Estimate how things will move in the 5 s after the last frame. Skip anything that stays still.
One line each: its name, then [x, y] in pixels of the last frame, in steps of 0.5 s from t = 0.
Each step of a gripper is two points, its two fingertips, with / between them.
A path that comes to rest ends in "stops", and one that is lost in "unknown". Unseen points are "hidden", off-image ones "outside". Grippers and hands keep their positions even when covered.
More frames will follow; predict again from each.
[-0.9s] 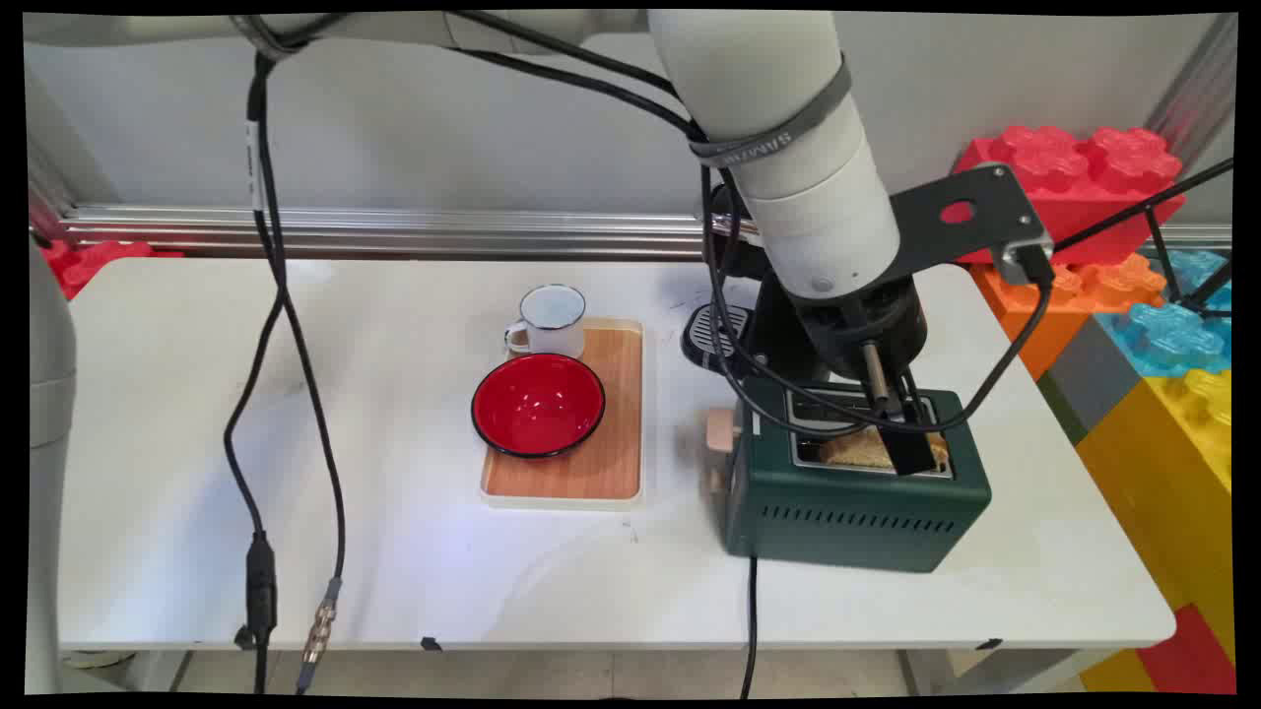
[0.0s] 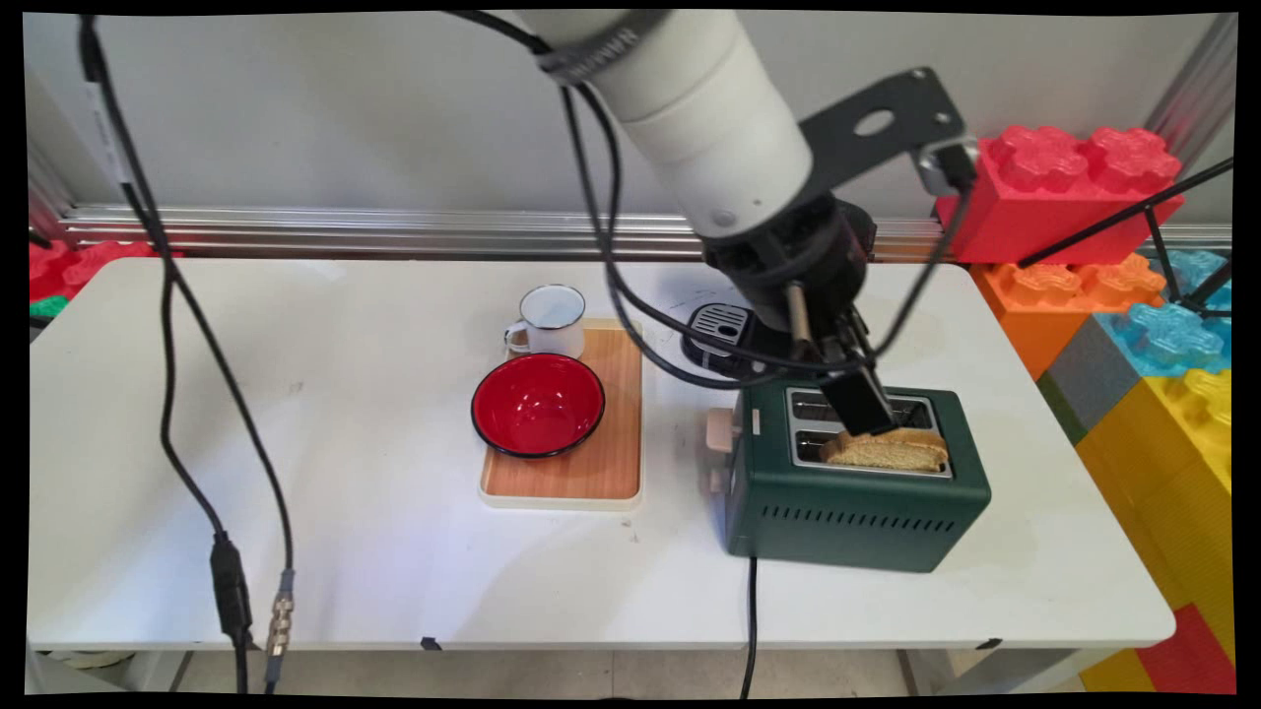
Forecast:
black robot gripper: [881, 433]/[869, 378] [824, 399]/[815, 341] [749, 382]/[739, 315] [727, 388]/[722, 341] [712, 387]/[711, 363] [707, 387]/[710, 378] [711, 399]/[715, 390] [718, 410]/[722, 400] [723, 419]/[727, 409] [727, 428]/[731, 418] [722, 438]/[726, 428]

